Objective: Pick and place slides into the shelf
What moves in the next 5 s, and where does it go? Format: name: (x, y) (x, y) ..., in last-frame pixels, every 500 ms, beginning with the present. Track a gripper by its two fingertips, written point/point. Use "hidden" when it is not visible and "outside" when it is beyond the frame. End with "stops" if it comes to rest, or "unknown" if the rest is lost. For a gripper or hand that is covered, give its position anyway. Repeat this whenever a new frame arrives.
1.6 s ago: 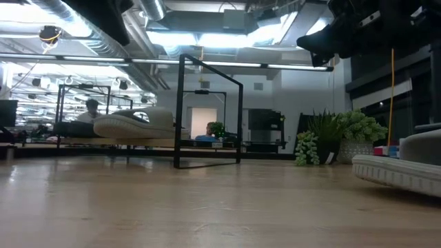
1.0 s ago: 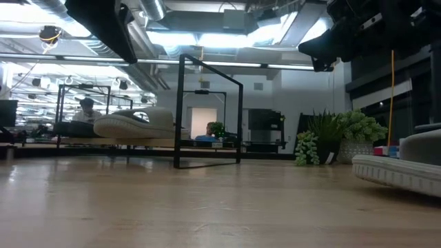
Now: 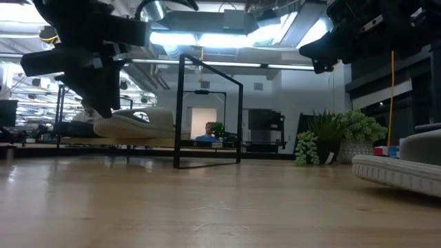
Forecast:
beige slide sandal: (140, 125) (140, 125) (140, 125) (140, 125) (141, 124) (141, 125) (140, 123) (141, 107) (143, 112) (145, 114) (148, 115)
robot's left gripper: (117, 109)/(109, 116) (116, 112)/(108, 119) (114, 116)/(107, 122) (112, 120)/(105, 126) (113, 130)/(104, 137) (111, 132)/(110, 133) (110, 117)/(109, 118) (118, 88)/(118, 89) (115, 100)/(114, 101) (118, 102)/(117, 102) (128, 97)/(128, 97)
robot's right gripper: (296, 58)/(296, 59) (298, 63)/(298, 63) (299, 65)/(298, 65) stops

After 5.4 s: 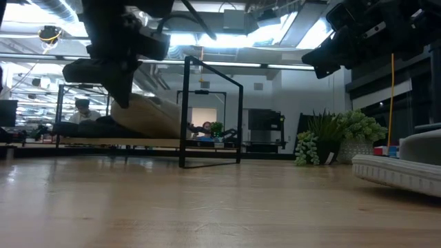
beige slide sandal: (148, 116) (137, 125) (134, 125) (133, 124) (131, 124) (129, 124) (126, 122) (129, 122) (131, 122) (134, 122) (135, 124)
robot's left gripper: (126, 104)/(125, 105) (108, 118)/(107, 119) (101, 119)/(100, 120) (96, 119)/(95, 120) (94, 118)/(90, 121) (92, 113)/(85, 118) (88, 110)/(81, 116) (89, 105)/(82, 112) (90, 106)/(84, 113) (93, 104)/(86, 110) (100, 107)/(94, 114)

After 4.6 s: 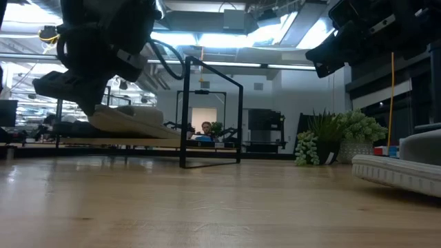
beige slide sandal: (134, 123) (136, 124) (137, 126) (137, 127) (137, 127) (137, 127) (137, 127) (137, 127) (141, 127) stops
robot's left gripper: (96, 106)/(90, 113) (101, 108)/(96, 115) (102, 107)/(95, 117) (101, 101)/(89, 113) (125, 89)/(118, 100) (149, 91)/(146, 100) (144, 112)/(141, 120) (148, 121)/(147, 124) (124, 141)/(124, 141) (127, 138)/(127, 138) (160, 130)/(160, 130)

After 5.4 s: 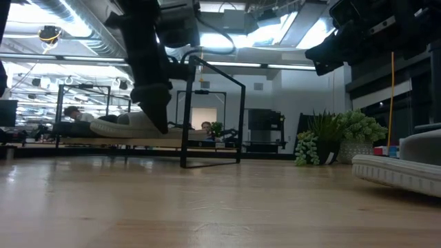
robot's left gripper: (165, 132)/(165, 132) (166, 132)/(166, 132) (165, 131)/(165, 131) (165, 130)/(165, 130) (177, 98)/(177, 98) (203, 46)/(203, 46) (225, 16)/(225, 16) (187, 46)/(187, 46) (168, 39)/(168, 39) stops
robot's right gripper: (303, 62)/(302, 62) (303, 62)/(302, 62) (303, 62)/(302, 62) (303, 62)/(302, 62) (303, 62)/(302, 62) (303, 63)/(303, 63) (312, 58)/(312, 58) (379, 63)/(379, 63) outside outside outside

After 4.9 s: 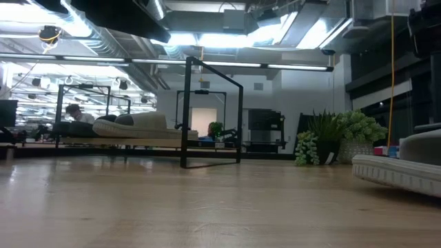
beige slide sandal: (412, 166) (411, 168) (409, 169) (395, 122) (373, 78) (351, 57) (326, 48) (311, 23) (306, 8) (305, 4) (303, 2)
robot's left gripper: (168, 40)/(168, 40) (167, 41)/(167, 41) (167, 41)/(167, 41) (167, 41)/(167, 41) (167, 41)/(167, 41) (174, 36)/(174, 36) (184, 17)/(178, 29) outside/(185, 1) outside outside outside/(201, 2)
robot's right gripper: outside outside outside outside (380, 53)/(380, 53) (343, 28)/(343, 28) (321, 33)/(321, 33) outside outside outside outside

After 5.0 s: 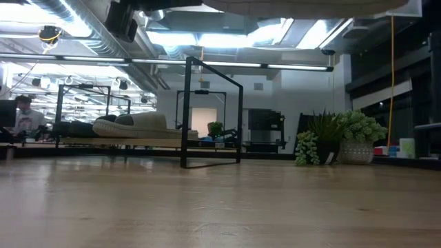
beige slide sandal: (303, 2) (301, 1) (291, 1) (284, 1) (275, 1) (271, 2) (269, 6) (263, 8) (243, 8) (225, 15) (209, 48)
robot's left gripper: outside/(201, 2) outside/(197, 5) outside/(196, 5) outside/(201, 2) outside outside outside outside outside (187, 5)/(187, 6) (173, 33)/(173, 34)
robot's right gripper: outside outside outside outside outside outside outside outside/(318, 16) (324, 1)/(324, 2) (324, 14)/(324, 14) (316, 36)/(316, 36)

